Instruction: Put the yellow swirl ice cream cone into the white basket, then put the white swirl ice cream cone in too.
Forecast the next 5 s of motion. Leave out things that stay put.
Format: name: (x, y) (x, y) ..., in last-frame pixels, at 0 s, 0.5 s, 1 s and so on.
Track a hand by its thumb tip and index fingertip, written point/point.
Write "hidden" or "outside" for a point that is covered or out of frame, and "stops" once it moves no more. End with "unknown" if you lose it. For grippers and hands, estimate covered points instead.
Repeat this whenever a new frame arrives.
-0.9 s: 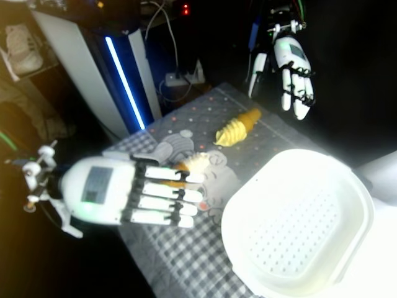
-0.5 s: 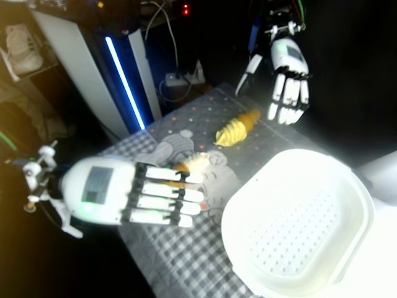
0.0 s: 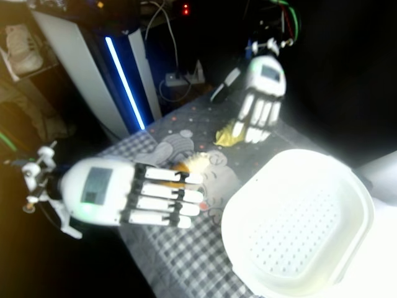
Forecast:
yellow swirl ice cream cone: (238, 129) (238, 129) (243, 133) (270, 150) (296, 168) (312, 184) (297, 189) (300, 188) stops
white swirl ice cream cone: (185, 172) (185, 172) (185, 172) (185, 172) (185, 172) (185, 172) (185, 172) (185, 172) (185, 172) (185, 173) (179, 179)
left robot hand: (154, 173)/(203, 179) (154, 174)/(202, 180) (155, 174)/(203, 180) (161, 173)/(206, 179) (167, 172)/(210, 178) (171, 170)/(212, 175) (171, 163)/(212, 165) (175, 153)/(214, 150) (180, 155)/(220, 151) (185, 164)/(217, 162) (184, 172)/(208, 173)
right robot hand: (212, 102)/(235, 136) (215, 118)/(225, 151) (233, 129)/(237, 157) (255, 146)/(267, 176) (277, 163)/(298, 195) (289, 176)/(322, 212) (264, 155)/(311, 190) (243, 106)/(290, 119) (234, 85)/(284, 90) (235, 86)/(283, 92) (238, 88)/(281, 95)

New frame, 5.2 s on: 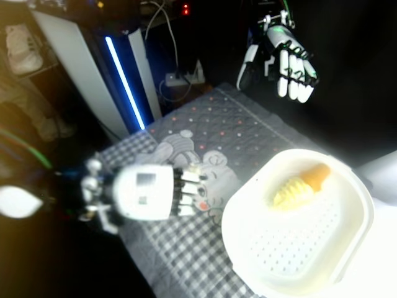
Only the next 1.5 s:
white swirl ice cream cone: (176, 183) hidden hidden (300, 268)
left robot hand: (181, 176)/(206, 178) (264, 169)/(295, 169) (308, 204)/(348, 204) (287, 180)/(372, 179)
right robot hand: (239, 89)/(282, 96) (242, 88)/(288, 94) (239, 90)/(283, 96) (239, 86)/(287, 88)

